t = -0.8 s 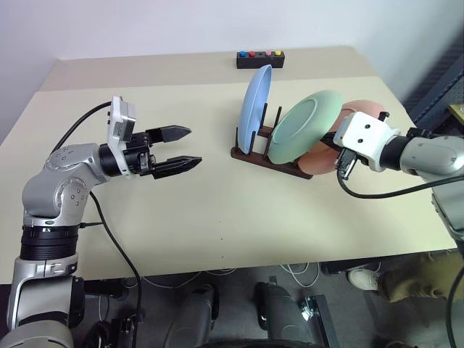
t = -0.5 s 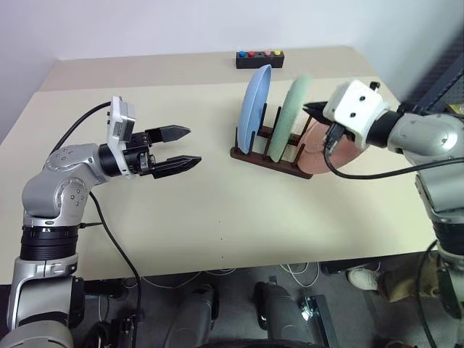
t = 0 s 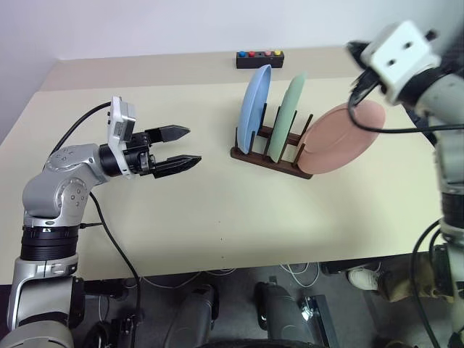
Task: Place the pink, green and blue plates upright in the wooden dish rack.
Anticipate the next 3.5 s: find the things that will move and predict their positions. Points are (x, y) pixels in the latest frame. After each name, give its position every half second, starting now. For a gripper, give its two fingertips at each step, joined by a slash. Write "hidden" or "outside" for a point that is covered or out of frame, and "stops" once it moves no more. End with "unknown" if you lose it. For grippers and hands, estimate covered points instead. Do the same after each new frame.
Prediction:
pink plate: (341, 137) (341, 137) (339, 133) (342, 136) (339, 135) (326, 128) stops
left gripper: (191, 130)/(202, 157) (196, 144)/(204, 173) (198, 146)/(205, 175) (199, 146)/(206, 176) (200, 148)/(206, 178) (200, 146)/(206, 176) (195, 140)/(204, 171) (187, 133)/(201, 162)
right gripper: (348, 43)/(346, 47) (414, 117)/(413, 121) (378, 109)/(378, 113) (394, 82)/(392, 86) (375, 114)/(374, 118) (359, 100)/(358, 104) (418, 35)/(400, 49) (326, 112)/(311, 139)

